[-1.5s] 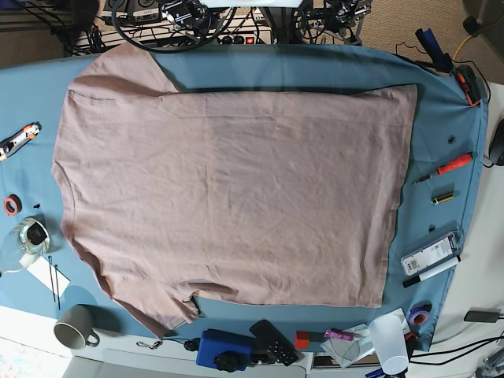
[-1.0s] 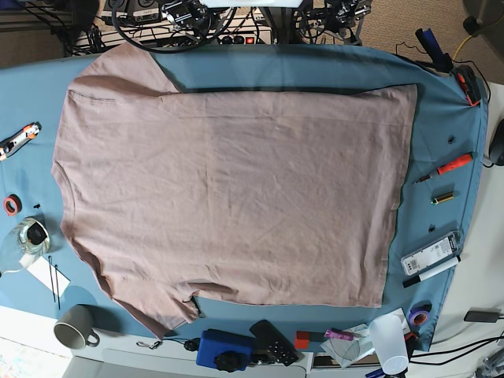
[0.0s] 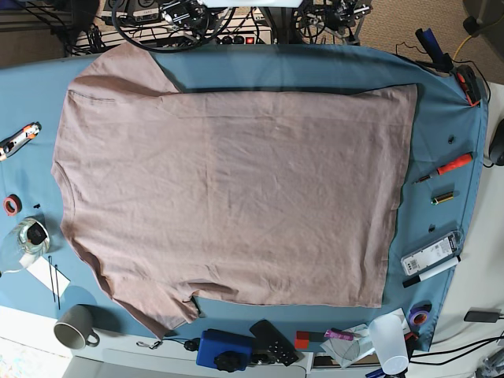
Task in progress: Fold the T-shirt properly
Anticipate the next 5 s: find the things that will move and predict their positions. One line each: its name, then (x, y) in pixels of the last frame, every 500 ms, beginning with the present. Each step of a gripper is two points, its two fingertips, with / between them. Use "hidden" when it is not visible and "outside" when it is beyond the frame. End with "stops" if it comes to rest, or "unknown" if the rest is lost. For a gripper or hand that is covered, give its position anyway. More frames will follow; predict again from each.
robot's left gripper: (330, 30)/(329, 30) (358, 18)/(357, 18) outside outside (433, 17)/(432, 17) (433, 16)/(431, 16) (433, 18)/(432, 19) (433, 19)/(432, 19) (433, 24)/(432, 24) (435, 54)/(433, 54) (426, 89)/(406, 92)
robot's right gripper: (213, 18)/(213, 18) (183, 10)/(182, 11) outside/(162, 0) outside (119, 57)/(119, 57) (101, 61)/(80, 71) (80, 87)/(58, 91) (101, 60)/(89, 58) (100, 76)/(88, 74) (130, 76)/(118, 76) (134, 74)/(123, 73)

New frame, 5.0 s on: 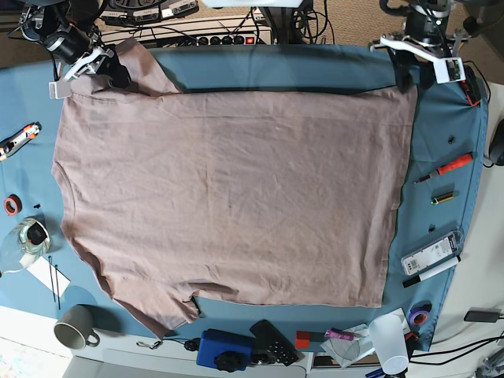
dusty pink T-shirt: (228, 192) (228, 192) (228, 192) (228, 192) (228, 192) (228, 192) (228, 192) (228, 192) (233, 182) (239, 171) (242, 163)
robot's left gripper: (426, 89)/(406, 92) (404, 103)/(387, 106) (411, 102)/(395, 105) (388, 105)/(382, 107) (393, 107)/(385, 109) (432, 103)/(413, 110) (403, 105)/(388, 112) (391, 102)/(390, 103) (403, 92)/(402, 93) (424, 59)/(423, 59) (430, 63)/(429, 64)
robot's right gripper: (134, 74)/(123, 73) (136, 70)/(125, 70) (138, 67)/(126, 67) (137, 66)/(128, 66) (134, 63)/(132, 63) (134, 63)/(132, 63) (134, 63)/(132, 63) (133, 63)/(133, 63) (116, 59)/(115, 59) (107, 32)/(106, 32) (102, 57)/(102, 57)

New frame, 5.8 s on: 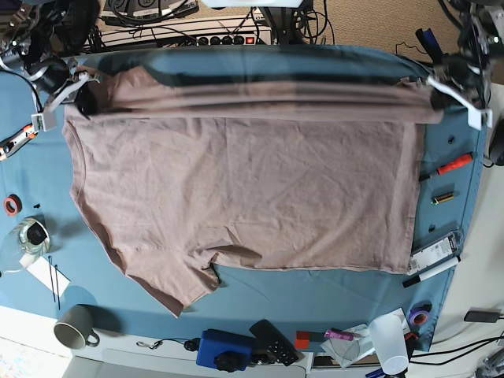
dusty pink T-shirt: (240, 178) (239, 192) (238, 200) (236, 204) stops
robot's left gripper: (439, 109)/(438, 109) (434, 140)/(433, 140) (438, 170)/(437, 170) (445, 195)/(444, 195) (430, 193)/(418, 192) (385, 193)/(371, 188) (376, 182)/(362, 179) (379, 183)/(378, 183) (406, 207)/(405, 207) (417, 206)/(416, 206) (417, 205)/(416, 205)
robot's right gripper: (97, 102)/(97, 102) (94, 131)/(93, 131) (94, 157)/(93, 157) (110, 174)/(109, 174) (111, 173)/(110, 173) (110, 171)/(110, 171) (110, 170)/(109, 170) (110, 170)/(109, 170) (109, 169)/(109, 169) (105, 171)/(104, 171) (101, 192)/(100, 192)

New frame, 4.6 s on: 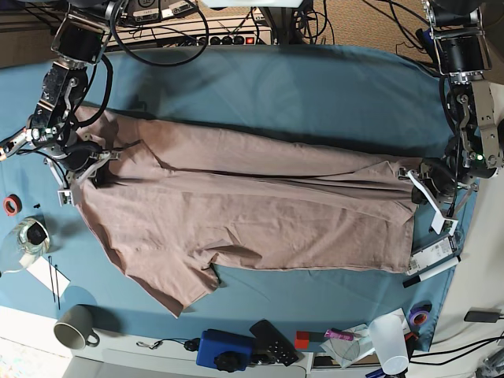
dusty pink T-shirt: (234, 205) (235, 207) (235, 208) (232, 208) (231, 209) (231, 209) (231, 209) (231, 209) (231, 208) (230, 203) (232, 186)
robot's left gripper: (417, 204)/(416, 203) (416, 208)/(415, 208) (434, 215)/(418, 213) (422, 213)/(405, 211) (415, 193)/(397, 191) (409, 190)/(394, 190) (403, 188)/(393, 188) (403, 189)/(393, 189) (399, 188)/(397, 188) (402, 182)/(400, 182) (411, 165)/(410, 165)
robot's right gripper: (105, 173)/(104, 173) (104, 188)/(103, 188) (105, 191)/(103, 191) (115, 213)/(105, 212) (102, 205)/(92, 205) (65, 203)/(57, 199) (65, 152)/(57, 149) (82, 135)/(74, 131) (104, 134)/(99, 133) (92, 132)/(90, 131) (89, 121)/(87, 121)

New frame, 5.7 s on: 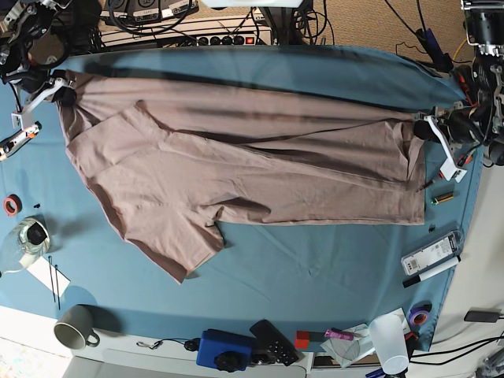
dusty pink T-shirt: (235, 162) (237, 151) (240, 139) stops
robot's left gripper: (418, 133)/(417, 133) (422, 105)/(421, 104) (426, 101)/(420, 99) (435, 107)/(421, 99) (457, 132)/(441, 126) (458, 156)/(442, 150) (457, 155)/(441, 150) (457, 155)/(441, 150) (457, 155)/(440, 149) (456, 159)/(440, 153) (445, 170)/(428, 166)
robot's right gripper: (75, 95)/(73, 94) (77, 81)/(75, 81) (77, 81)/(75, 80) (75, 92)/(68, 92) (61, 111)/(54, 110) (63, 196)/(56, 196) (111, 250)/(103, 252) (149, 245)/(141, 248) (141, 232)/(140, 233) (129, 252)/(129, 252) (119, 249)/(119, 249)

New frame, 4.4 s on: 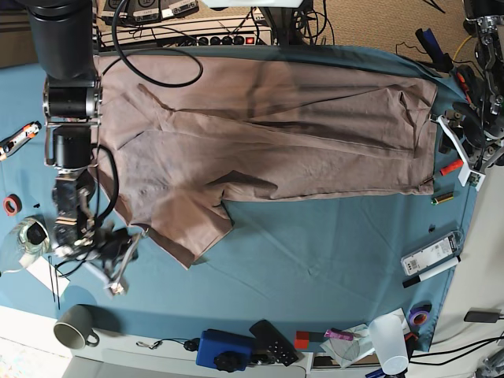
robot's left gripper: (456, 159)/(440, 153) (448, 171)/(431, 166) (443, 168)/(426, 164) (443, 168)/(426, 164) (443, 169)/(426, 164) (443, 169)/(426, 165) (443, 170)/(426, 165) (443, 170)/(426, 165) (443, 170)/(426, 165) (440, 187)/(425, 183) (439, 200)/(425, 200)
robot's right gripper: (136, 243)/(136, 243) (117, 250)/(116, 250) (122, 214)/(115, 216) (114, 198)/(114, 198) (115, 186)/(115, 186) (118, 142)/(118, 142) (122, 152)/(117, 155) (113, 221)/(108, 222) (139, 210)/(134, 210) stops

